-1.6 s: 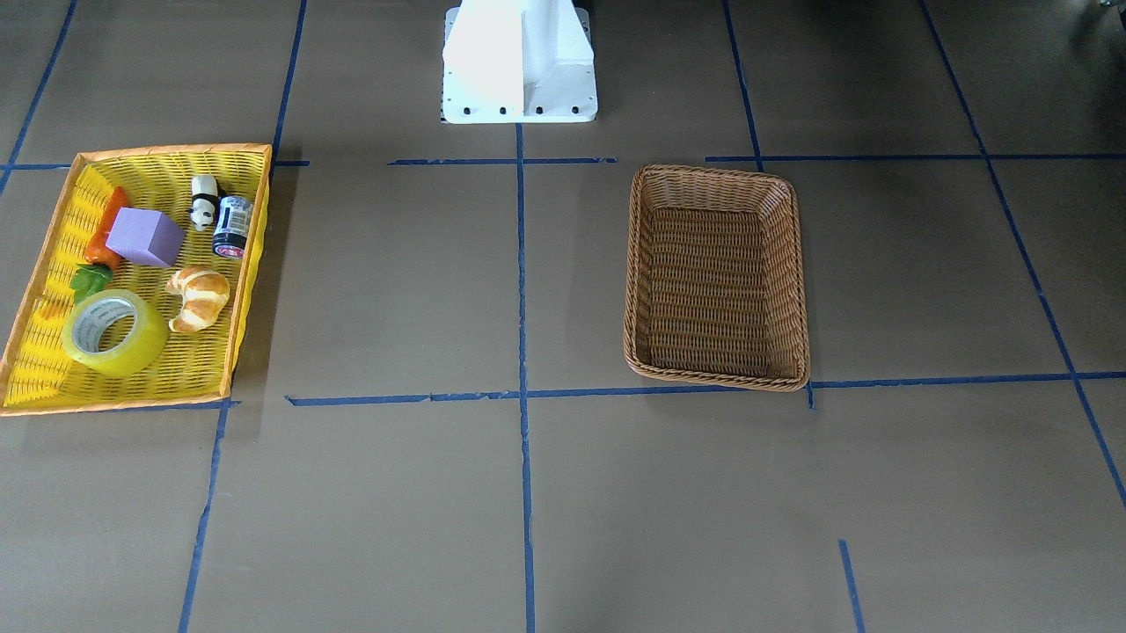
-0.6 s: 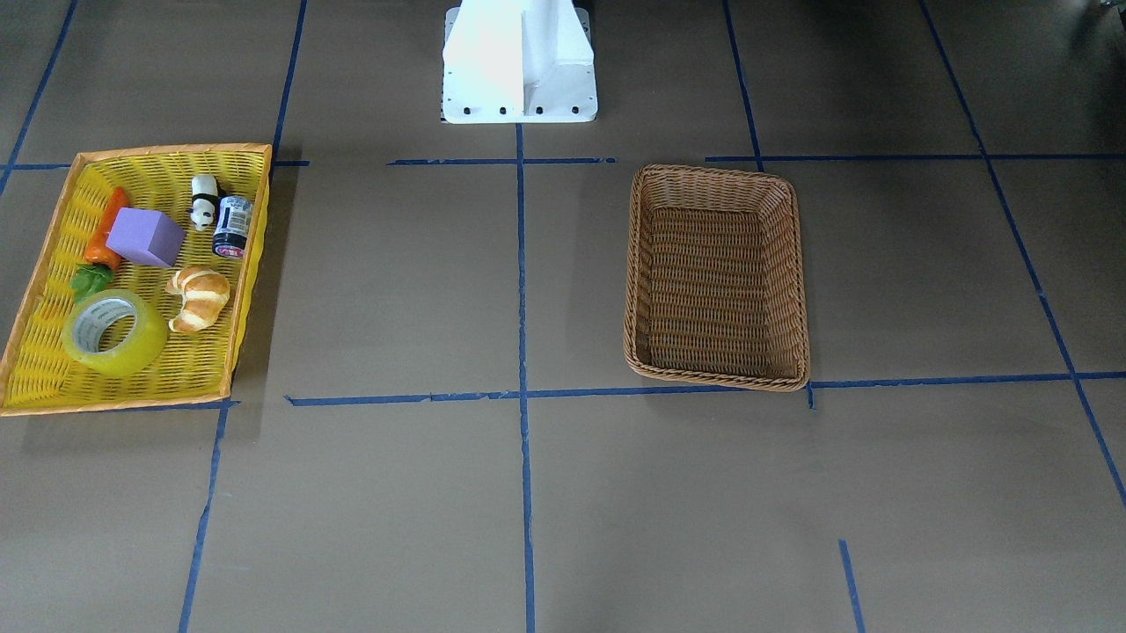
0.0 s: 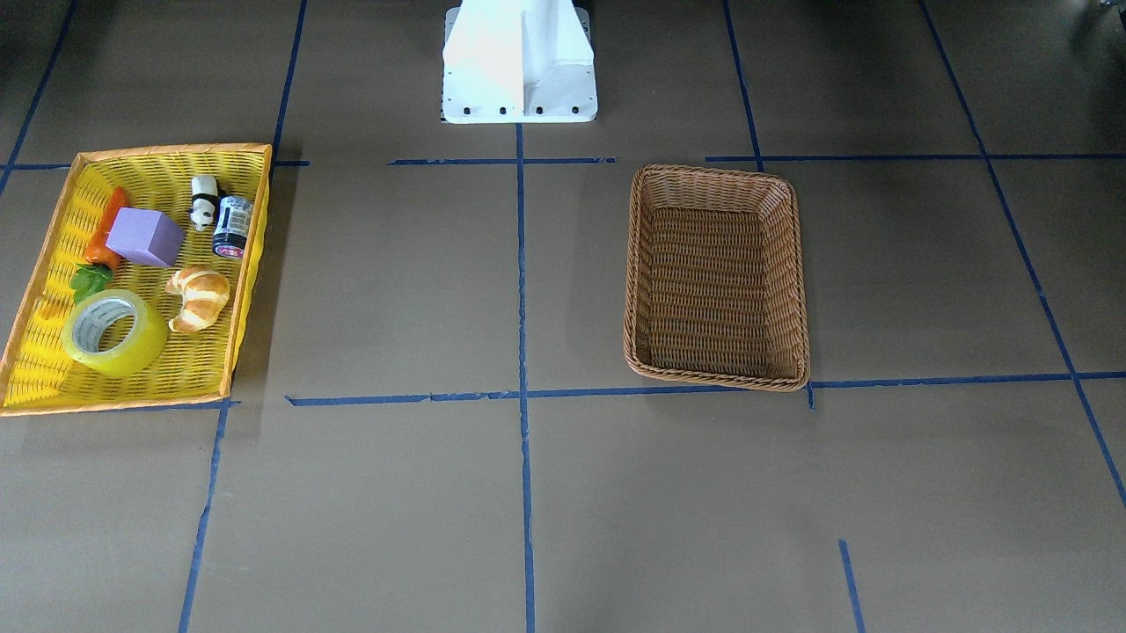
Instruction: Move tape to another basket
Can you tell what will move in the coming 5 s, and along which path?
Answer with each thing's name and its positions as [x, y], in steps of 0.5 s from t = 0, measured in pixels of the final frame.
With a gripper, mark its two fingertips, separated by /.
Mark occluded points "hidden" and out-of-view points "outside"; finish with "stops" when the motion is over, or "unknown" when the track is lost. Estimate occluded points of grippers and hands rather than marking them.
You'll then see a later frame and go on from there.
robot's right gripper: outside outside outside outside outside outside [53, 307]/outside [83, 326]/[16, 332] [104, 325]/[37, 331] [114, 324]/[47, 330] [121, 326]/[55, 332]

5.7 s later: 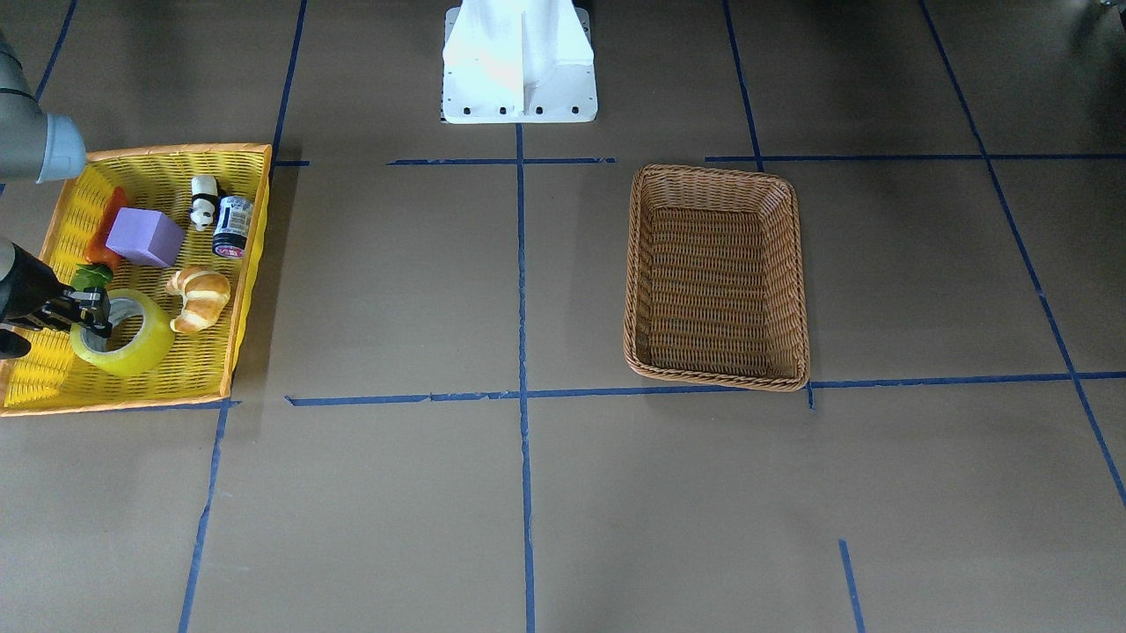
yellow tape roll: [121, 332] [101, 322] [105, 310] [182, 289] [292, 245] [378, 199] [433, 141] [485, 82] [535, 26] [538, 13] [541, 5]
robot's left gripper: outside outside outside outside outside/[1095, 232] [1026, 248]/[988, 232] [931, 229]/[914, 214] [838, 183]/[841, 163] [727, 75]/[738, 40] [670, 19]/outside outside
robot's right gripper: [113, 332]/[82, 335] [87, 331]/[73, 332] [74, 318]/[61, 320] [168, 299]/[157, 301] [301, 258]/[293, 261] [379, 215]/[374, 220] [435, 157]/[432, 163] [498, 97]/[494, 105] [531, 34]/[528, 42] [538, 11]/[535, 21] [536, 1]/[533, 11]

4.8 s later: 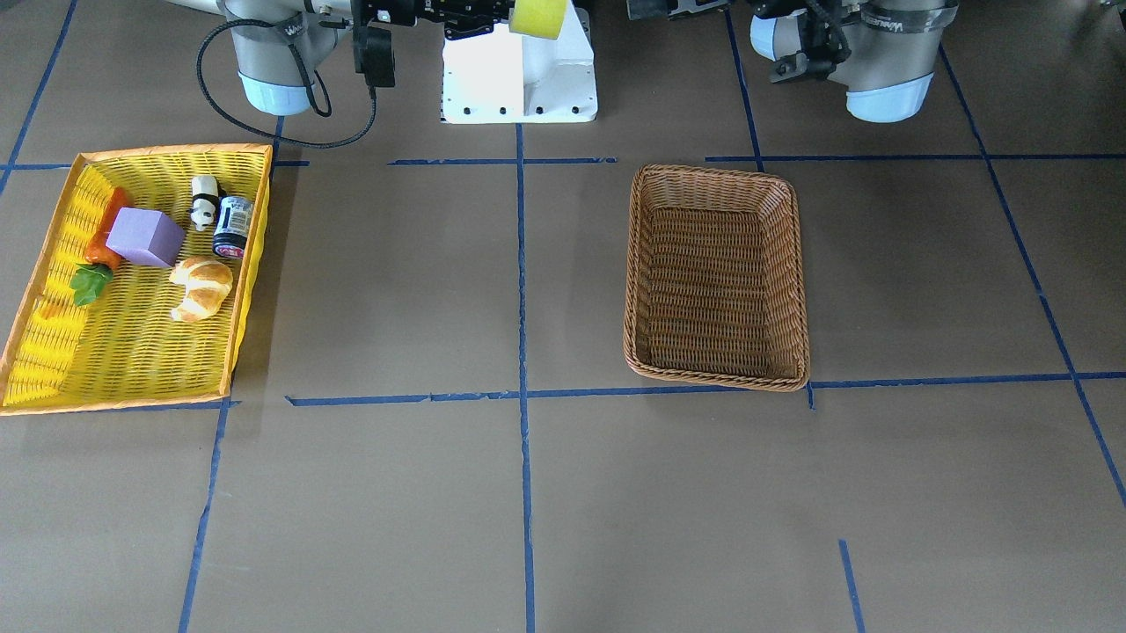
yellow tape roll: [540, 5] [542, 4] [544, 4] [544, 4] [544, 4] [544, 4] [558, 7] [582, 12] [605, 17] [631, 48] [659, 108]
robot's left gripper: [628, 5]/outside outside outside outside outside outside outside outside outside [611, 39]/[611, 33] [637, 116]/[632, 111]
robot's right gripper: [536, 2]/[534, 12] outside/[536, 9] outside/[538, 6] outside/[538, 5] outside/[538, 5] outside/[539, 4] outside/[536, 8] outside/[521, 20] outside/[509, 35] [464, 70]/[446, 121] [381, 222]/[331, 257]

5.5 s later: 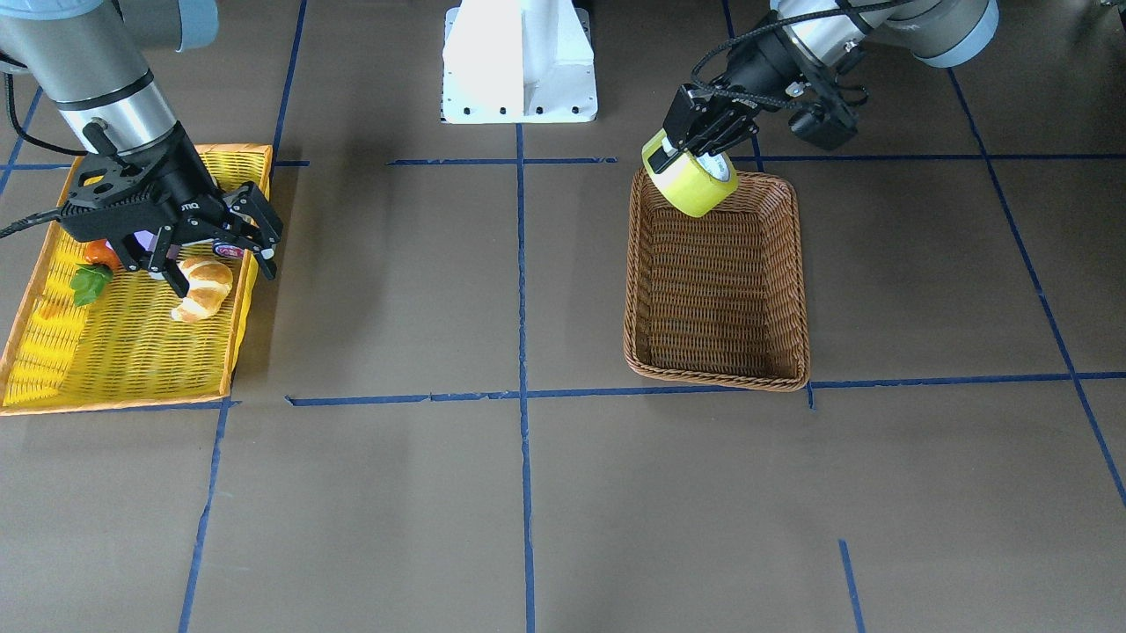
yellow tape roll: [690, 172] [696, 209] [702, 247] [722, 273] [725, 288] stops
robot's left gripper: [665, 174]/[656, 171] [672, 216]/[660, 215] [674, 249]/[662, 248] [701, 277]/[689, 276] [729, 276]/[679, 269] [804, 260]/[737, 250] [944, 249]/[873, 235] [1095, 230]/[1025, 218] outside/[1108, 223] outside outside
robot's right gripper: [272, 275]/[193, 292] [176, 272]/[91, 291] [91, 277]/[3, 296] [35, 278]/outside [10, 277]/outside outside outside outside outside stops

